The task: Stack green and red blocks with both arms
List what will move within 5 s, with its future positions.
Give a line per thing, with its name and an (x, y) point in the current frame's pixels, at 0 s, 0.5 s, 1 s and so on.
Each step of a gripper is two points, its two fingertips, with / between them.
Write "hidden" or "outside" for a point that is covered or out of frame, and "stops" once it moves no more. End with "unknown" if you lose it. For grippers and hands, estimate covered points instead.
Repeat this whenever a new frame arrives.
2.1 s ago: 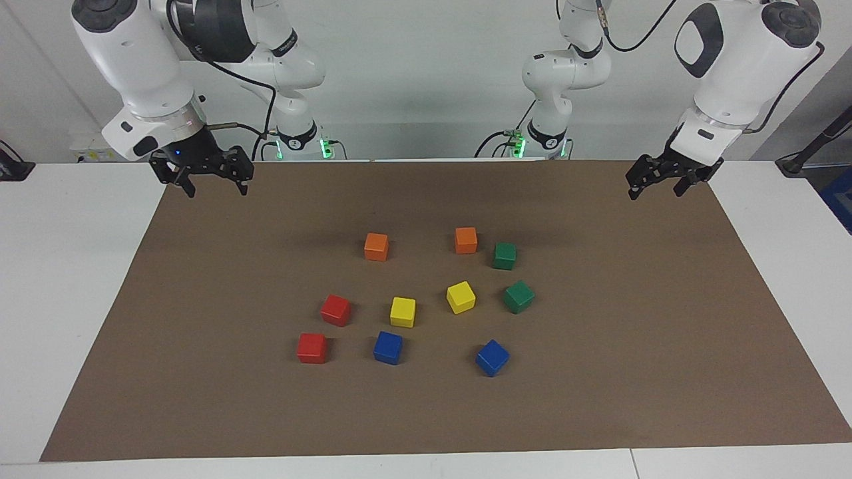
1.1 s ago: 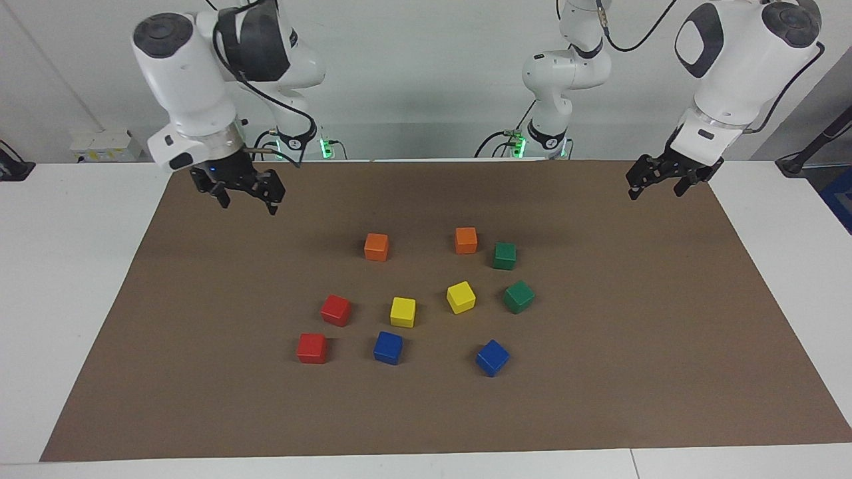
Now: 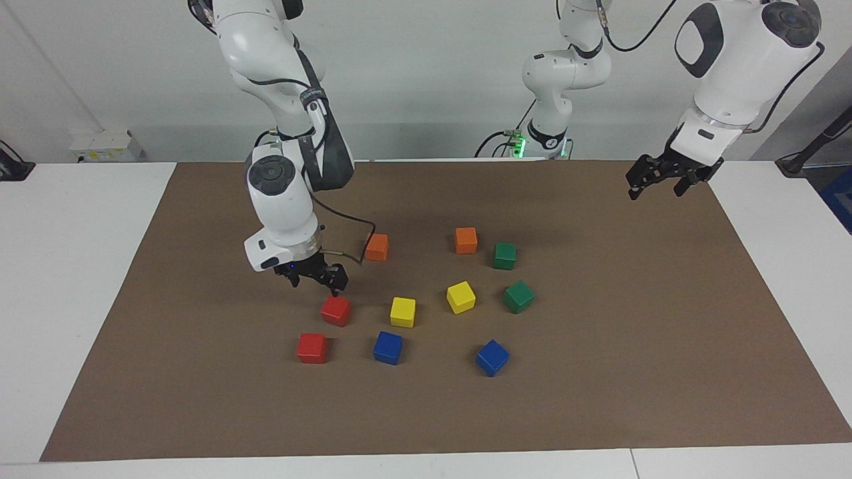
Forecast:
red block: (335, 310) (335, 310) (333, 311) (313, 303) (243, 275) (212, 283) (222, 296) stops
green block: (518, 295) (518, 295) (518, 295) (518, 295) (518, 295) (518, 295) (519, 295) (549, 291) (654, 274) (643, 290) (640, 290)
robot's left gripper: (636, 195)/(677, 191) (636, 195)/(677, 191) (635, 195)/(677, 191) (598, 225)/(632, 212) (529, 286)/(558, 268) (513, 314)/(541, 297) (511, 314)/(529, 300) (577, 293)/(594, 283) (641, 286)/(662, 283) (632, 296)/(652, 296) (630, 299)/(651, 298)
robot's right gripper: (306, 292)/(342, 302) (314, 309)/(349, 319) (324, 317)/(344, 323) (306, 312)/(328, 315) (208, 282)/(232, 281) (208, 298)/(230, 297) (213, 306)/(237, 305) (200, 301)/(243, 298) (267, 306)/(310, 307) (287, 341)/(327, 342) (292, 352)/(332, 354)

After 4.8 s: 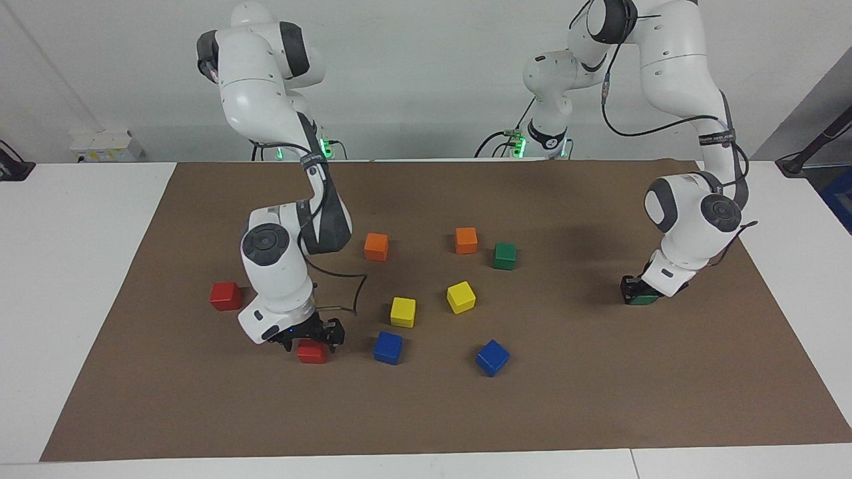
red block: (311, 347) (311, 347) (306, 343) (236, 298) (216, 282) stops
green block: (505, 255) (505, 255) (505, 255) (505, 255) (505, 255) (505, 255) (505, 255) (510, 255) (532, 253) (570, 255) (632, 265)
robot's left gripper: (630, 299)/(650, 298) (625, 298)/(655, 296) (602, 285)/(633, 274) (516, 277)/(548, 264) (502, 268)/(536, 260) (497, 262)/(530, 257) (495, 261)/(528, 256) (494, 260)/(523, 256) (510, 257)/(529, 251) (607, 252)/(627, 249) (639, 265)/(660, 264)
robot's right gripper: (290, 349)/(331, 350) (299, 355)/(328, 356) (298, 350)/(321, 351) (220, 300)/(244, 298) (215, 293)/(238, 291) (210, 294)/(233, 292) (205, 293)/(228, 291) (204, 293)/(228, 291) (193, 291)/(234, 288) (171, 257)/(217, 253) (177, 192)/(225, 189)

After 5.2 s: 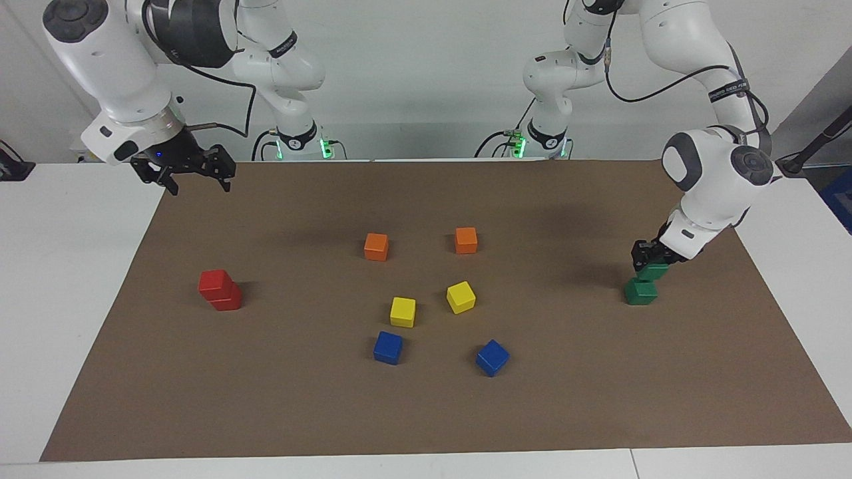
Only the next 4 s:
robot's left gripper: (640, 272)/(661, 271) (642, 280)/(663, 280) (641, 281)/(663, 281) (631, 285)/(668, 285) (643, 263)/(681, 261) (648, 213)/(687, 207) (644, 191)/(683, 187) (643, 197)/(682, 192) (635, 197)/(675, 194)

